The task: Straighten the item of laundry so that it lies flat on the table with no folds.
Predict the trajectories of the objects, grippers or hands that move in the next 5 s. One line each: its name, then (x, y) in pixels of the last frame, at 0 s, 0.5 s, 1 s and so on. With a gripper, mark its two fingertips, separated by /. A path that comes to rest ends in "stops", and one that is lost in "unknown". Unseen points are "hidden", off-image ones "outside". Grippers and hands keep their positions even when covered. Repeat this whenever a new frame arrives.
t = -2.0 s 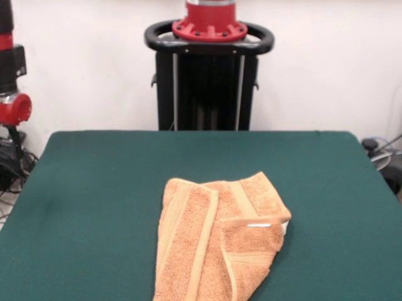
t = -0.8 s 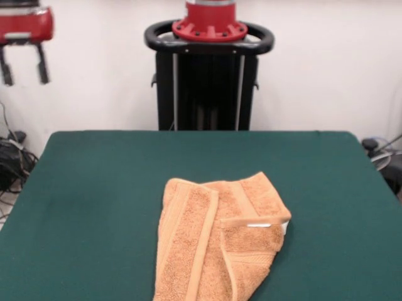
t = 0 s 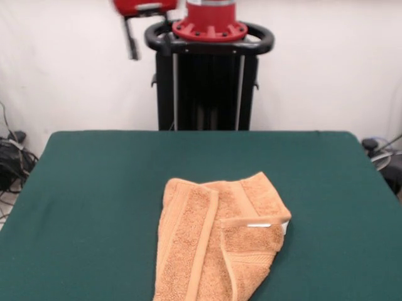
gripper: (164, 52)/(141, 56) (243, 53)/(222, 57) (259, 91)/(239, 94) (246, 115)/(227, 118) (244, 125)/(225, 129) (247, 136)/(229, 139) (246, 137)/(229, 140) (235, 107)/(217, 110) (234, 80)/(217, 82) (237, 98)/(218, 100) (231, 116)/(213, 118)

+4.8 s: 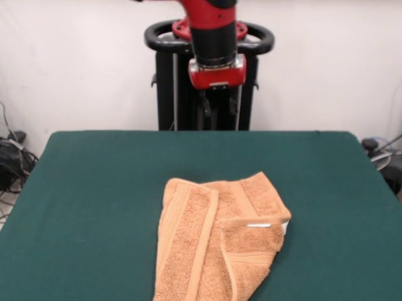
gripper: (233, 111)/(214, 113) (229, 120)/(211, 122) (227, 131)/(208, 134) (231, 160)/(209, 163) (229, 188)/(207, 191) (224, 219)/(203, 221) (223, 222)/(202, 225) (223, 222)/(203, 225) (211, 225)/(207, 226) stops

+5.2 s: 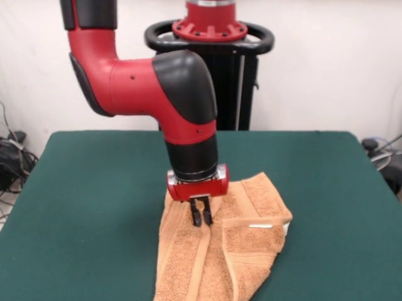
orange towel: (217, 239) (218, 237) (219, 235) (221, 235) (229, 232) (245, 228) (241, 223) (237, 224) (235, 224) (231, 221) (224, 216)
gripper: (208, 224)/(208, 224) (188, 206)/(188, 206) (178, 198)/(178, 198) (191, 202)/(191, 202) (205, 193)/(205, 193) (205, 152)/(205, 152) (198, 136)/(198, 136) (191, 140)/(191, 140) (196, 147)/(196, 147) (184, 141)/(184, 141) (165, 136)/(165, 136)

